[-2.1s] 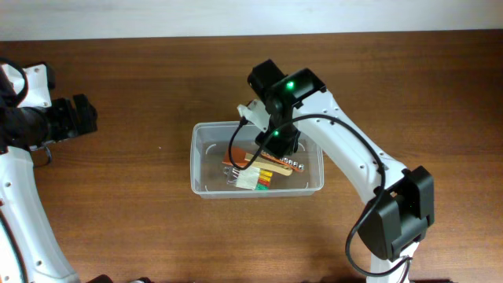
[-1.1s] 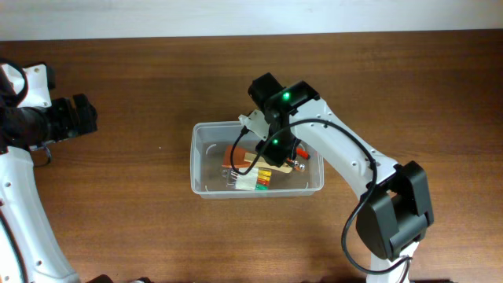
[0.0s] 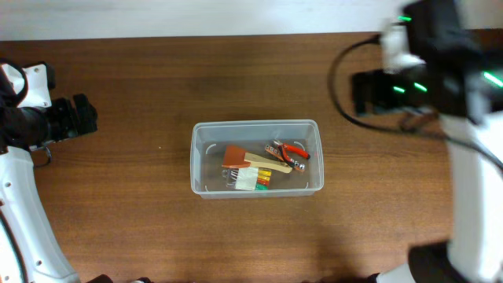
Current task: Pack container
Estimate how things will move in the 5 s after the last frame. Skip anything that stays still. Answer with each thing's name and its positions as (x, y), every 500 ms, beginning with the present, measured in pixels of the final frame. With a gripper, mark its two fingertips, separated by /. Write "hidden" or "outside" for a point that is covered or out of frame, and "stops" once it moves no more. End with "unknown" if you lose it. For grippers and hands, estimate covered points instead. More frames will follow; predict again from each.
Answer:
robot's right gripper: (358, 98)/(409, 90) (432, 164)/(501, 167) (407, 202)/(464, 208) (387, 221)/(438, 218) (382, 224)/(431, 218) (389, 216)/(439, 214) (382, 177)/(432, 172) (374, 168)/(422, 163) (363, 170)/(406, 167) (356, 173)/(396, 170) (356, 173)/(397, 171)

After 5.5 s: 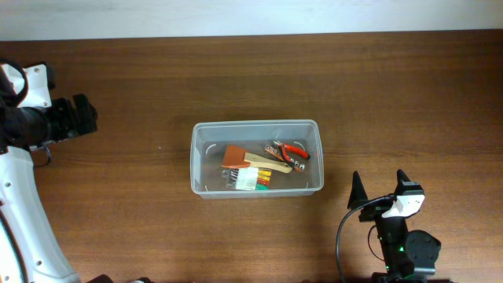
robot's left gripper: (48, 123)/(95, 110) (48, 124)/(95, 110) (48, 124)/(95, 110) (98, 136)/(149, 137) (118, 164)/(170, 176) (136, 163)/(182, 175) (135, 166)/(182, 178) (135, 167)/(181, 176) (138, 174)/(181, 181) stops

